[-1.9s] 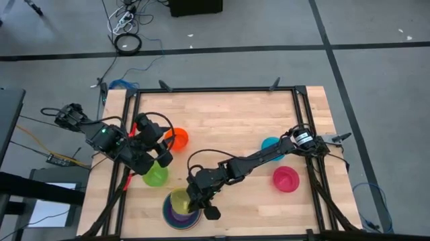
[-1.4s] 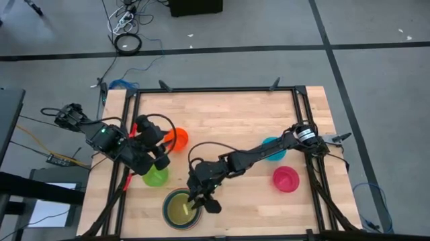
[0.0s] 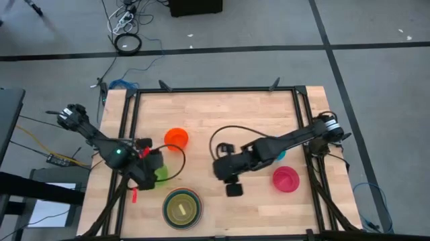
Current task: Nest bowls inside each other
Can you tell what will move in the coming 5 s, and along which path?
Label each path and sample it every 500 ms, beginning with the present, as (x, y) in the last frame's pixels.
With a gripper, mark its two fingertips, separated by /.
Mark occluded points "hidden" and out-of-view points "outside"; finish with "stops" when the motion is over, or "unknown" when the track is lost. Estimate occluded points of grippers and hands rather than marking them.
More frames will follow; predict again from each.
green bowl: (155, 174) (155, 174) (155, 174) (157, 172) (170, 183) (183, 205) stops
robot's left gripper: (156, 160)/(156, 168) (149, 178)/(149, 185) (151, 179)/(151, 186) (155, 183)/(155, 183) (175, 193)/(175, 193) (185, 220)/(185, 222) (178, 222)/(177, 228) (185, 224)/(184, 230) (184, 231)/(183, 235) (174, 159)/(174, 165) (172, 147)/(172, 152)
robot's right gripper: (219, 179)/(218, 172) (238, 178)/(238, 171) (244, 180)/(244, 173) (244, 173)/(245, 166) (257, 157)/(260, 150) (265, 160)/(268, 153) (266, 161)/(269, 155) (266, 161)/(269, 155) (266, 161)/(269, 155) (264, 158)/(267, 153) (262, 158)/(265, 152)

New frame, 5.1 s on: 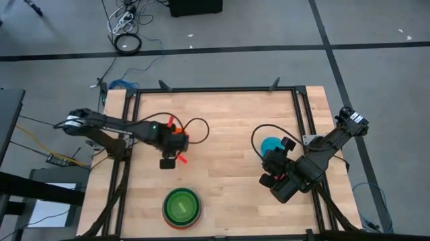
orange bowl: (176, 139) (176, 139) (176, 139) (176, 139) (176, 139) (177, 136) (175, 159) (176, 178) (178, 190) (181, 203) (182, 207)
robot's left gripper: (174, 147)/(173, 152) (172, 145)/(173, 149) (174, 145)/(174, 151) (178, 147)/(178, 152) (179, 150)/(179, 150) (177, 144)/(177, 145) (177, 163)/(177, 163) (171, 197)/(171, 197) (173, 209)/(173, 209) (179, 211)/(178, 215) (179, 211)/(178, 218)

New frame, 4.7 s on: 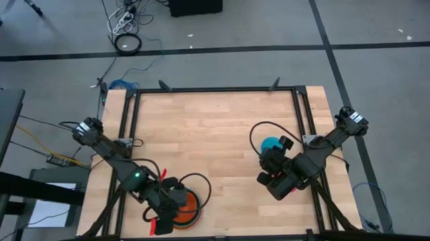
blue bowl: (273, 149) (273, 149) (273, 149) (270, 147) (263, 144) (216, 157) (192, 177) (186, 200) (183, 207) stops
robot's left gripper: (178, 210)/(178, 216) (177, 197)/(177, 204) (177, 170)/(178, 176) (176, 169)/(177, 175) (175, 167)/(176, 174) (174, 136)/(178, 142) (169, 126)/(174, 131) (169, 126)/(173, 132) (169, 126)/(173, 132) (169, 128)/(173, 133) (170, 132)/(173, 138)
robot's right gripper: (260, 158)/(263, 152) (260, 153)/(264, 148) (260, 144)/(266, 138) (259, 154)/(264, 149) (257, 153)/(257, 152) (216, 171)/(216, 171) (195, 192)/(195, 192) (194, 214)/(194, 214) (195, 217)/(193, 213) (201, 201)/(199, 195) (236, 159)/(237, 153)

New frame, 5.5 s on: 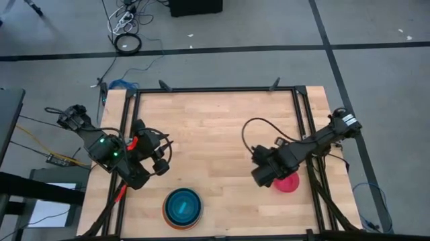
pink bowl: (286, 179) (288, 179) (298, 181) (298, 181) (288, 180) (251, 184) (214, 188) (194, 193) (185, 200) (183, 206) (183, 206)
robot's left gripper: (169, 135)/(173, 141) (169, 135)/(173, 141) (169, 134)/(173, 140) (169, 134)/(173, 140) (170, 136)/(174, 142) (170, 135)/(174, 140) (170, 134)/(174, 139) (173, 134)/(178, 139) (174, 134)/(177, 139) (174, 134)/(178, 140) (160, 197)/(160, 204)
robot's right gripper: (265, 163)/(268, 158) (268, 184)/(272, 179) (272, 186)/(276, 181) (286, 185)/(291, 181) (287, 190)/(291, 185) (272, 177)/(272, 177) (213, 200)/(213, 200) (197, 208)/(197, 208) (192, 210)/(191, 208) (193, 212)/(190, 204) (217, 187)/(216, 179)

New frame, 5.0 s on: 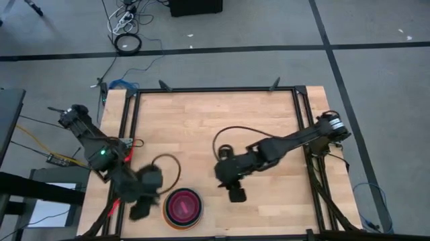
yellow bowl: (183, 208) (183, 208) (188, 204) (205, 190) (208, 188) (208, 188) (208, 188) (205, 188) (198, 179) (194, 176) (193, 175)
green bowl: (183, 207) (183, 207) (188, 203) (205, 189) (208, 187) (208, 187) (208, 187) (205, 187) (198, 179) (194, 175) (193, 175)
orange bowl: (183, 207) (183, 207) (188, 203) (205, 189) (208, 187) (208, 187) (208, 187) (205, 187) (198, 179) (194, 175) (193, 175)
blue bowl: (183, 207) (183, 207) (188, 203) (205, 189) (208, 187) (208, 187) (208, 187) (205, 187) (198, 179) (194, 175) (193, 175)
pink bowl: (183, 206) (184, 206) (188, 202) (205, 188) (208, 187) (208, 187) (208, 187) (205, 187) (198, 178) (194, 175) (193, 174)
stack of purple, teal and orange bowls: (182, 209) (183, 209) (187, 205) (205, 190) (208, 189) (208, 189) (208, 189) (205, 189) (197, 181) (193, 177) (193, 177)
robot's left gripper: (160, 197)/(160, 204) (153, 228)/(152, 236) (171, 216)/(170, 223) (185, 178)/(185, 184) (185, 184)/(185, 190) (181, 202)/(181, 209) (175, 222)/(175, 228) (178, 219)/(178, 225) (180, 216)/(180, 223) (174, 213)/(173, 219) (167, 192)/(168, 198)
robot's right gripper: (217, 187)/(216, 179) (236, 179)/(236, 170) (239, 175)/(240, 166) (242, 175)/(242, 166) (246, 193)/(246, 186) (240, 211)/(239, 205) (232, 213)/(231, 208) (223, 214)/(222, 210) (213, 198)/(213, 194) (211, 194)/(211, 190) (219, 193)/(218, 188)

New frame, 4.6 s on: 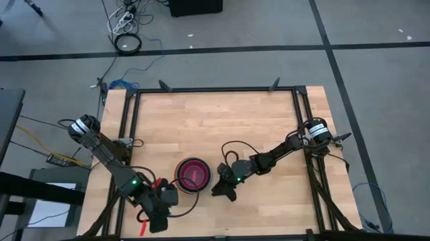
yellow bowl: (193, 175) (193, 175) (201, 172) (209, 169) (218, 165) (213, 156) (206, 147) (198, 137) stops
green bowl: (193, 175) (193, 175) (201, 172) (209, 168) (218, 164) (213, 156) (206, 147) (198, 137) stops
orange bowl: (193, 175) (193, 175) (201, 172) (209, 168) (218, 164) (213, 156) (206, 147) (198, 137) stops
blue bowl: (193, 175) (193, 175) (201, 172) (210, 168) (219, 164) (213, 156) (207, 147) (199, 137) stops
pink bowl: (193, 174) (193, 174) (201, 171) (210, 167) (219, 163) (213, 155) (207, 146) (199, 136) stops
stack of purple, teal and orange bowls: (193, 177) (193, 177) (200, 174) (209, 170) (218, 166) (212, 158) (206, 149) (198, 139) stops
robot's left gripper: (170, 208)/(170, 214) (169, 191)/(170, 197) (180, 180)/(181, 185) (193, 166)/(194, 171) (200, 184)/(201, 190) (201, 185)/(202, 190) (201, 185)/(202, 190) (203, 185)/(204, 190) (212, 164)/(212, 171) (224, 123)/(224, 131) (185, 91)/(186, 98)
robot's right gripper: (212, 196)/(212, 192) (222, 186)/(221, 180) (241, 167)/(240, 160) (243, 167)/(243, 160) (248, 189)/(249, 183) (227, 190)/(229, 185) (216, 166)/(218, 162) (210, 163)/(211, 158) (222, 160)/(222, 154) (245, 127)/(243, 121) (284, 109)/(282, 102)

